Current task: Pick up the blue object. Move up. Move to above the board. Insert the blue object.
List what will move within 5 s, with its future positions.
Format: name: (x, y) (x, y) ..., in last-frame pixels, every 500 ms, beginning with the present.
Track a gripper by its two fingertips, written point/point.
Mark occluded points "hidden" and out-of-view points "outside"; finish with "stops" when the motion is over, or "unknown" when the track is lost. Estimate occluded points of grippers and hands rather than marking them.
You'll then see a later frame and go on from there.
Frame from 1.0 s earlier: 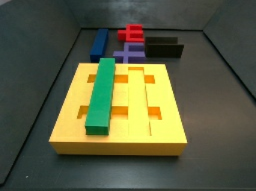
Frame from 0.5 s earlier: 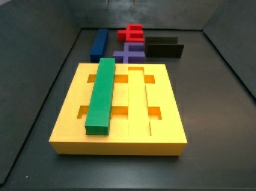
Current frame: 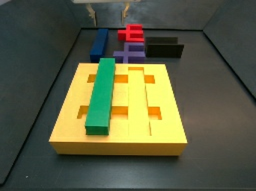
blue rectangular bar: (99, 45) (99, 45) (99, 45) (99, 45) (99, 45) (97, 46) (94, 46) (94, 46) (94, 44) (93, 35) hidden
robot gripper: (96, 26)/(123, 25) (94, 36)/(119, 35) (92, 41)/(118, 41) (88, 40)/(112, 40) (86, 43)/(110, 44) (88, 44)/(106, 45) (90, 45)/(103, 45) (89, 45)/(102, 46) (89, 42)/(102, 43) (88, 32)/(102, 33) outside

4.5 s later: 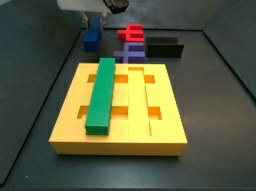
blue rectangular bar: (93, 35) hidden hidden hidden hidden (128, 0) (130, 23) (127, 46) (131, 65) (138, 80) (140, 93)
robot gripper: (88, 32)/(102, 33) outside outside outside outside outside (114, 12)/(148, 13) (113, 33)/(144, 34) (119, 56)/(146, 57) (125, 71)/(149, 73) (126, 84)/(149, 86)

